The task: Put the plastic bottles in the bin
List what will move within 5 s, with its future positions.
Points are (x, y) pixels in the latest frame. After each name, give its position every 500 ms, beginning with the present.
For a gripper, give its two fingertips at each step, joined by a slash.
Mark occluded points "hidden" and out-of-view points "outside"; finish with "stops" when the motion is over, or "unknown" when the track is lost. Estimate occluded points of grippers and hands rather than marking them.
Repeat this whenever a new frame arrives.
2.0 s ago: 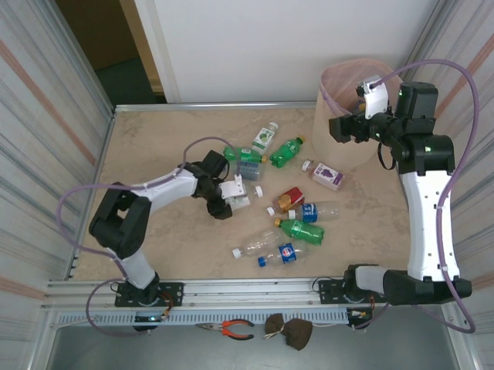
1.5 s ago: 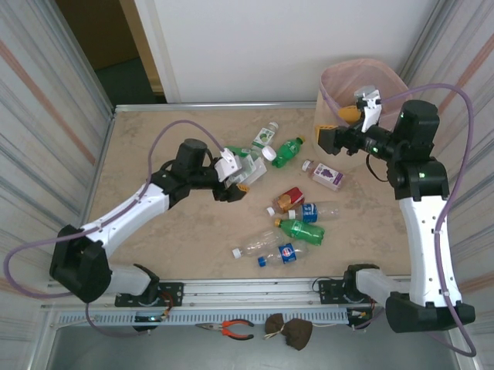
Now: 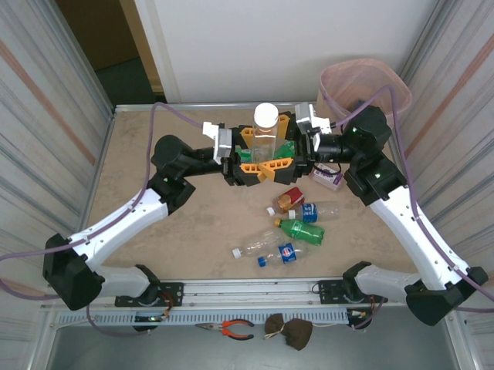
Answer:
clear square bottle with white cap: (264, 140) (262, 141) (260, 143) (309, 94) (347, 67) (360, 76) (359, 95) (361, 102) (361, 105) (362, 109) (363, 112)
robot's left gripper: (271, 139)/(272, 165) (271, 139)/(272, 165) (262, 138)/(266, 171) (249, 145)/(257, 176) (243, 148)/(253, 178) (243, 152)/(254, 181) (242, 152)/(253, 180) (242, 152)/(253, 180) (242, 153)/(253, 181) (241, 154)/(252, 182) (238, 160)/(250, 185)
robot's right gripper: (260, 163)/(260, 132) (259, 158)/(259, 134) (256, 158)/(258, 135) (294, 107)/(306, 91) (342, 75)/(361, 69) (355, 90)/(373, 83) (358, 112)/(374, 106) (361, 117)/(378, 111) (356, 123)/(378, 117) (359, 113)/(386, 105) (366, 90)/(398, 82)

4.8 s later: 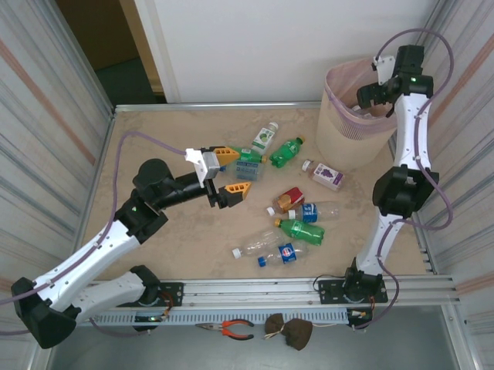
clear unlabeled round bottle: (259, 244) (259, 244) (259, 244) (259, 244) (259, 244) (259, 244) (259, 242) (259, 240) (261, 216) (264, 189) (272, 167)
robot's left gripper: (239, 156)/(250, 182) (244, 163)/(256, 183) (253, 203)/(260, 225) (236, 228)/(242, 248) (237, 240)/(243, 259) (236, 245)/(245, 262) (238, 252)/(245, 263) (239, 253)/(243, 261) (235, 240)/(240, 247) (252, 206)/(257, 214) (266, 181)/(271, 192)
robot's right gripper: (365, 98)/(395, 89) (360, 87)/(393, 79) (345, 98)/(376, 92) (341, 107)/(372, 100) (340, 109)/(371, 101) (339, 109)/(369, 101) (338, 110)/(368, 102) (337, 110)/(368, 102) (331, 113)/(361, 103) (314, 122)/(337, 108) (299, 154)/(311, 121)

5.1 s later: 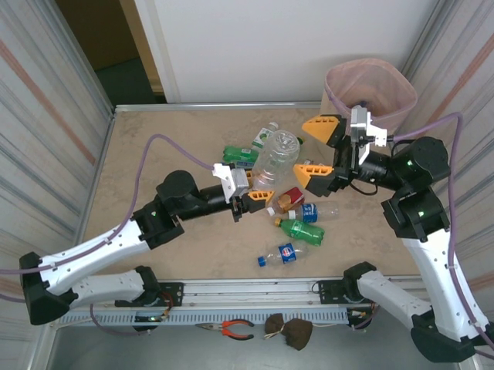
clear unlabeled round bottle: (274, 163) (282, 163) (283, 165) (283, 162) (308, 108) (357, 71) (370, 83) (367, 91) (362, 94) stops
robot's left gripper: (271, 179)/(274, 190) (281, 177)/(283, 190) (282, 179)/(283, 193) (278, 169)/(282, 196) (258, 168)/(267, 195) (250, 170)/(261, 196) (245, 171)/(258, 196) (242, 169)/(256, 193) (235, 166)/(251, 189) (232, 169)/(247, 190) (228, 168)/(245, 189)
robot's right gripper: (295, 163)/(303, 127) (279, 191)/(276, 151) (270, 187)/(268, 160) (269, 181)/(269, 157) (287, 129)/(298, 111) (340, 72)/(354, 73) (369, 79)/(373, 93) (357, 73)/(359, 88) (350, 99)/(352, 113) (348, 95)/(351, 117) (359, 79)/(362, 108)

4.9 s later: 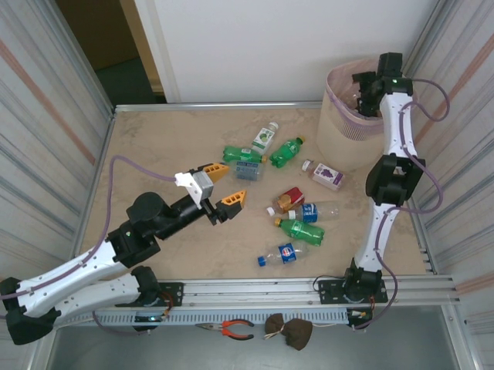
water bottle with blue cap and pale blue label: (243, 170) (243, 170) (243, 170) (243, 170) (243, 170) (243, 170) (243, 171) (243, 171) (241, 174) (236, 169) (242, 153)
robot's left gripper: (229, 169)/(245, 190) (230, 169)/(247, 188) (217, 154)/(236, 160) (206, 156)/(217, 149) (208, 165)/(216, 152) (216, 171)/(222, 158) (221, 177)/(224, 165) (223, 175)/(225, 166) (221, 178)/(223, 170) (217, 167)/(220, 159) (221, 128)/(225, 124)
robot's right gripper: (356, 85)/(359, 113) (367, 68)/(373, 96) (369, 70)/(385, 92) (377, 87)/(398, 108) (379, 94)/(401, 114) (380, 95)/(403, 115) (383, 96)/(405, 116) (383, 97)/(406, 117) (384, 100)/(407, 118) (355, 103)/(377, 113) (320, 117)/(336, 113)

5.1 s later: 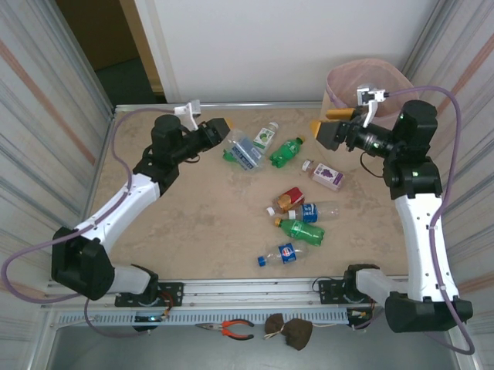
water bottle with blue cap and pale blue label: (244, 150) (258, 163) (264, 174) (265, 175) (271, 165) (278, 153) (317, 111) (349, 90) (362, 96) (373, 101) (372, 102)
robot's left gripper: (227, 125)/(232, 122) (257, 129)/(259, 137) (263, 148)/(261, 161) (264, 145)/(264, 158) (265, 145)/(264, 158) (247, 136)/(250, 163) (235, 139)/(240, 167) (236, 143)/(242, 168) (251, 144)/(257, 164) (256, 148)/(262, 165) (256, 147)/(261, 164)
robot's right gripper: (312, 123)/(326, 115) (290, 160)/(293, 133) (279, 191)/(273, 158) (268, 190)/(265, 169) (267, 188)/(265, 170) (269, 180)/(269, 164) (309, 122)/(319, 110) (364, 85)/(378, 82) (375, 92)/(389, 86) (372, 113)/(385, 107) (369, 119)/(387, 111)

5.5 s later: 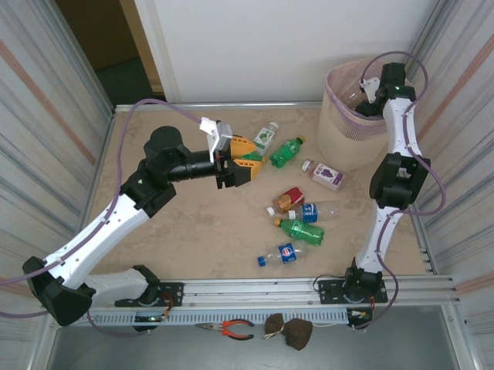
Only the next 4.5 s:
green soda bottle with yellow cap: (244, 156) (244, 156) (244, 156) (244, 156) (244, 156) (244, 156) (244, 156) (244, 156) (243, 157) (240, 145)
robot's left gripper: (256, 148)/(261, 164) (245, 150)/(253, 165) (229, 141)/(238, 152) (227, 142)/(236, 151) (218, 152)/(228, 160) (214, 154)/(224, 162) stops
robot's right gripper: (364, 118)/(389, 107) (367, 102)/(395, 88) (356, 96)/(386, 80) (301, 119)/(320, 101) (269, 141)/(280, 127) (260, 156)/(268, 143) (258, 165)/(265, 152) (259, 171)/(265, 160) (261, 169)/(264, 164) (258, 160)/(261, 154)

